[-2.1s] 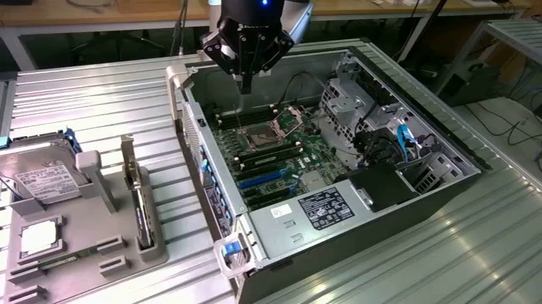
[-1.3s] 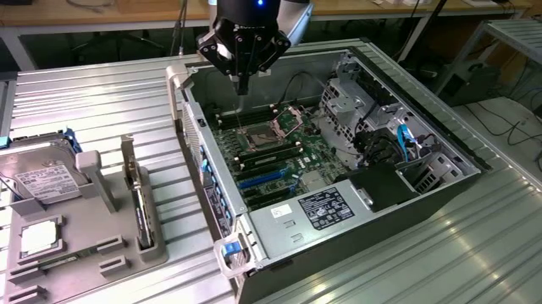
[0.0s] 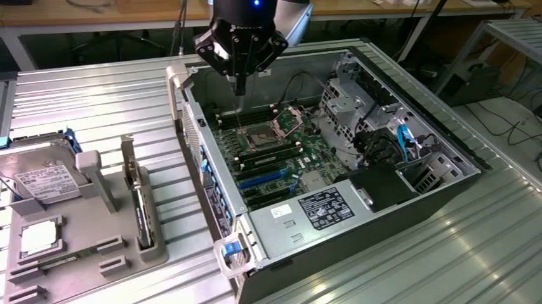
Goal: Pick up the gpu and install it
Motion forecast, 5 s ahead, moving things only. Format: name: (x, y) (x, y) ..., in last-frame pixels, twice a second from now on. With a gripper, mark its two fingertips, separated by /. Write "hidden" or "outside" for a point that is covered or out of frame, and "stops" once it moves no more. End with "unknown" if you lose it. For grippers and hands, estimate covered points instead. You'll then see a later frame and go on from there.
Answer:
gripper: (239, 92)/(239, 92) (239, 92)/(238, 92) (237, 92)/(237, 92) (237, 93)/(236, 93) (235, 93)/(235, 93) (235, 94)/(235, 94) (234, 94)/(234, 94) (234, 95)/(234, 95) (233, 97)/(233, 97) (233, 101)/(233, 101) (229, 105)/(229, 106)

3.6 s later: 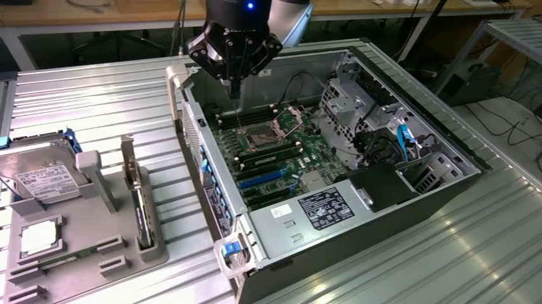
gripper: (234, 95)/(233, 95) (233, 97)/(233, 97) (233, 102)/(232, 102) (228, 106)/(227, 106) (224, 111)/(224, 111) (224, 118)/(223, 119) (215, 125)/(215, 125) (208, 131)/(208, 131) (202, 136)/(202, 136) (198, 141)/(198, 141) (194, 147)/(194, 147)

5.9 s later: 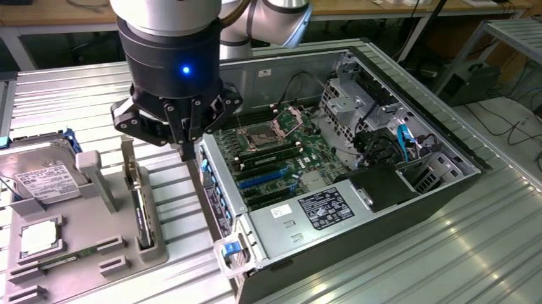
gripper: (188, 156)/(188, 156) (174, 161)/(173, 161) (157, 158)/(156, 158) (138, 162)/(138, 163) (127, 159)/(126, 159) (121, 160)/(121, 160) (115, 161)/(115, 161) (115, 161)/(115, 161) (115, 161)/(115, 161) (116, 161)/(114, 161) (127, 158)/(103, 164)

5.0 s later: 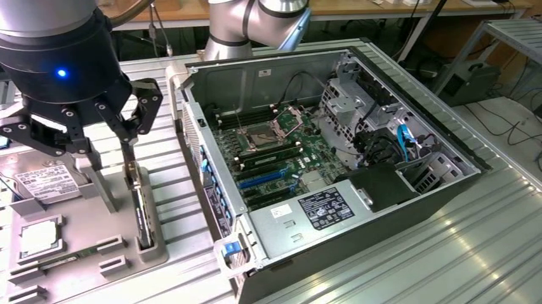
gripper: (127, 158)/(103, 164) (134, 154)/(94, 166) (140, 148)/(84, 164) (139, 144)/(84, 160) (138, 143)/(84, 161) (139, 147)/(86, 164) (140, 149)/(87, 166) (141, 152)/(89, 169) (141, 154)/(90, 171) stops

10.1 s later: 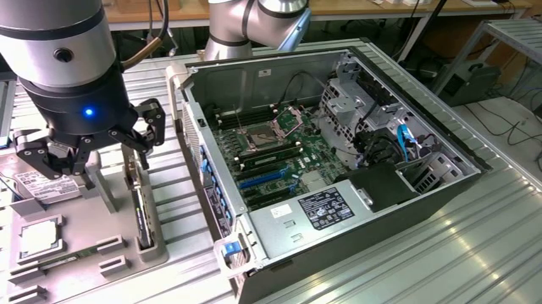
gripper: (142, 166)/(93, 183) (143, 167)/(94, 184) (144, 170)/(96, 187) (145, 172)/(97, 188) (146, 173)/(99, 189) (147, 175)/(100, 190) (147, 178)/(101, 193) (149, 181)/(103, 196) (149, 184)/(105, 199) (150, 186)/(106, 201) (151, 188)/(107, 203)

